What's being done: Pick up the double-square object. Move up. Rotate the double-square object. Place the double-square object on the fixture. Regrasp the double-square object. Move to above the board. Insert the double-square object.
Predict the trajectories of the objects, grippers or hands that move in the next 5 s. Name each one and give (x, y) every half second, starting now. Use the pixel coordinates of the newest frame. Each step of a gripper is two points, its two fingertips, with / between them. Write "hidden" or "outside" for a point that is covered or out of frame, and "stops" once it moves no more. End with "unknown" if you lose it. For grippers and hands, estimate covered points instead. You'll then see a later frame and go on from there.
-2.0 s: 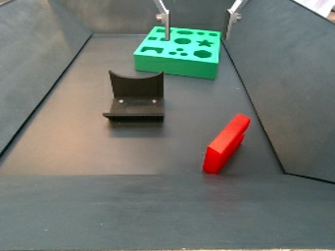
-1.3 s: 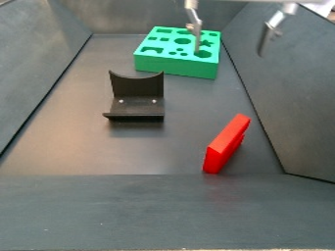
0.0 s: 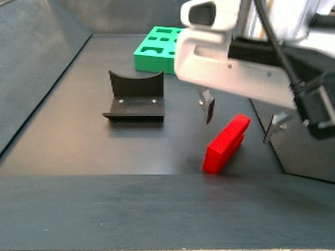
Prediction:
red double-square block: (226, 144) (226, 144) (226, 144) (225, 140) (224, 137) (224, 134) (222, 105) (221, 79) (224, 75) (227, 71) (229, 69)
gripper: (210, 122)/(262, 138) (206, 137)/(255, 157) (201, 146)/(246, 166) (213, 149)/(233, 157) (211, 145)/(230, 153) (212, 135)/(232, 143) (210, 111)/(231, 119) (207, 72)/(226, 78) (208, 70)/(224, 78) (210, 69)/(221, 78) (213, 69)/(217, 79)

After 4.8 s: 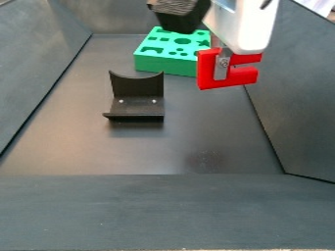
red double-square block: (228, 68) (229, 69) (230, 71) (229, 73) (227, 74) (223, 77) (221, 86) (216, 107) (214, 116) stops
gripper: (212, 69)/(219, 78) (215, 69)/(215, 78) (219, 70)/(211, 78) (222, 71)/(208, 77) (224, 72)/(206, 75) (225, 74)/(205, 74) (224, 86)/(204, 87) (219, 108)/(202, 108) (217, 113)/(200, 114) (217, 113)/(200, 114) (228, 109)/(189, 110)

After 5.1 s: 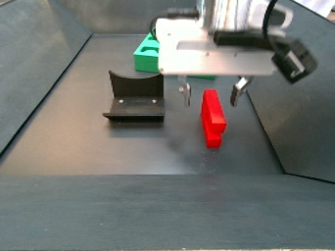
gripper: (229, 105)/(189, 105) (236, 80)/(192, 80) (237, 72)/(195, 76) (232, 69)/(200, 80) (226, 67)/(206, 83) (219, 65)/(215, 85) (211, 65)/(224, 85) (204, 66)/(231, 84) (199, 67)/(237, 82) (195, 70)/(240, 79) (194, 73)/(240, 76)

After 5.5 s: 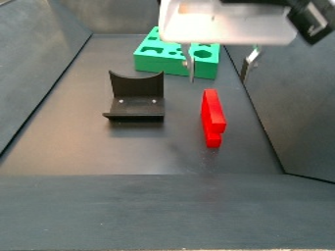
red double-square block: (213, 118) (213, 118) (213, 118) (214, 111) (217, 93) (220, 74) (230, 40) (205, 36) (178, 39) (153, 36) (137, 32)
gripper: (194, 80)/(239, 81) (192, 102)/(233, 103) (190, 118)/(228, 119) (199, 117)/(216, 118) (202, 100)/(220, 101) (204, 79)/(224, 80) (209, 49)/(231, 51) (190, 44)/(209, 46) (165, 46)/(183, 48) (145, 48)/(163, 50) (123, 28)/(144, 30)

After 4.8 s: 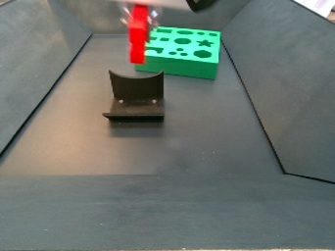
red double-square block: (138, 34) (136, 31) (133, 28) (135, 45) (136, 68) (135, 85) stops
gripper: (131, 39)/(150, 41) (124, 25)/(144, 27) (124, 22)/(144, 23) (126, 32)/(146, 31) (127, 66)/(145, 65) (126, 80)/(143, 80) (116, 80)/(153, 79) (110, 55)/(151, 54) (107, 29)/(151, 28) (111, 6)/(154, 3) (110, 10)/(153, 5)

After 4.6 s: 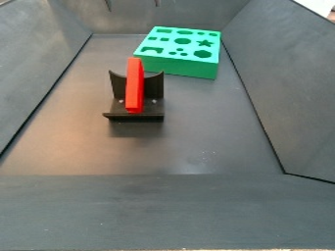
red double-square block: (135, 85) (135, 85) (135, 85) (135, 85) (135, 85) (135, 85) (135, 85) (135, 85) (139, 76) (145, 52) (150, 29)
gripper: (111, 7)/(154, 3) (110, 10)/(153, 5) (109, 12)/(154, 7) (110, 10)/(156, 6) (109, 7)/(156, 4) (112, 22)/(158, 18) (117, 57)/(159, 54) (120, 80)/(158, 77) (132, 88)/(149, 86) (137, 64)/(155, 62) (140, 35)/(160, 34)

